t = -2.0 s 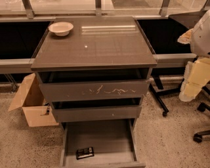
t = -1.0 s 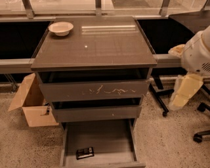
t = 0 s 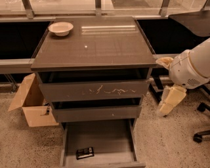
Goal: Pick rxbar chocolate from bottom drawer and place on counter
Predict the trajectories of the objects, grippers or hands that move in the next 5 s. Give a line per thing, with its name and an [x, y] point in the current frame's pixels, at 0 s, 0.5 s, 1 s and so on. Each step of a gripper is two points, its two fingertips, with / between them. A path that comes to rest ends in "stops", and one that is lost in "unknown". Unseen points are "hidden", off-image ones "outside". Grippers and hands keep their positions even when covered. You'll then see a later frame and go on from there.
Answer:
robot gripper with yellow fingers: [157, 62]/[159, 115] [139, 74]/[142, 122] [126, 83]/[129, 128] [117, 90]/[120, 132] [112, 97]/[115, 137] [108, 107]/[112, 143] [101, 114]/[107, 148] [96, 118]/[103, 150] [94, 121]/[101, 152] [90, 126]/[98, 154] [86, 132]/[94, 158]

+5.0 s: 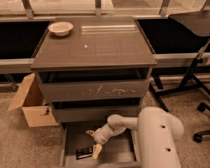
robot gripper with yellow fingers: [86, 132]/[94, 158] [86, 133]/[94, 158] [84, 133]/[93, 159] [83, 134]/[92, 159] [81, 136]/[90, 161] [79, 138]/[88, 163] [78, 141]/[85, 163] [78, 142]/[83, 160] [78, 145]/[81, 157] [79, 147]/[81, 156] [79, 147]/[81, 155]

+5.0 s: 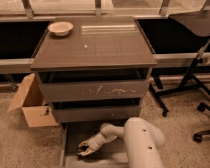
black rxbar chocolate bar: [84, 150] [85, 149] [85, 150] [85, 152] [86, 153] [87, 153] [89, 149] [93, 143] [95, 140] [101, 129] [106, 120]
robot gripper with yellow fingers: [79, 147]/[81, 155] [79, 146]/[81, 154] [79, 147]/[81, 155] [79, 149]/[82, 156] [80, 150]/[83, 158] [81, 150]/[85, 158] [83, 146]/[87, 153] [88, 140]/[92, 148] [89, 137]/[94, 145] [95, 126]/[99, 134] [100, 116]/[103, 125]

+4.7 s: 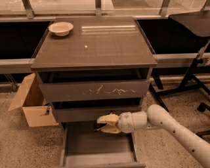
black rxbar chocolate bar: [103, 124] [107, 117] [106, 110] [104, 99] [102, 82] [105, 73] [107, 58] [109, 43] [112, 35] [114, 31] [113, 31]
robot gripper with yellow fingers: [97, 121]/[101, 130] [101, 114]/[104, 123] [100, 106]/[103, 115] [97, 95]/[101, 104] [96, 78]/[100, 87] [97, 69]/[101, 78] [101, 53]/[105, 64] [105, 37]/[108, 50] [108, 29]/[110, 43] [109, 25]/[112, 39] [108, 24]/[111, 39]

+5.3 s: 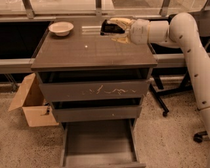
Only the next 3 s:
black rxbar chocolate bar: [113, 29] [113, 24] [114, 24] [114, 27] [115, 29] [115, 32] [116, 37]
robot gripper with yellow fingers: [108, 22]/[110, 36] [108, 16]/[110, 31] [108, 17]/[110, 31] [108, 19]/[110, 33] [108, 22]/[111, 35] [109, 25]/[111, 38] [110, 29]/[112, 43]

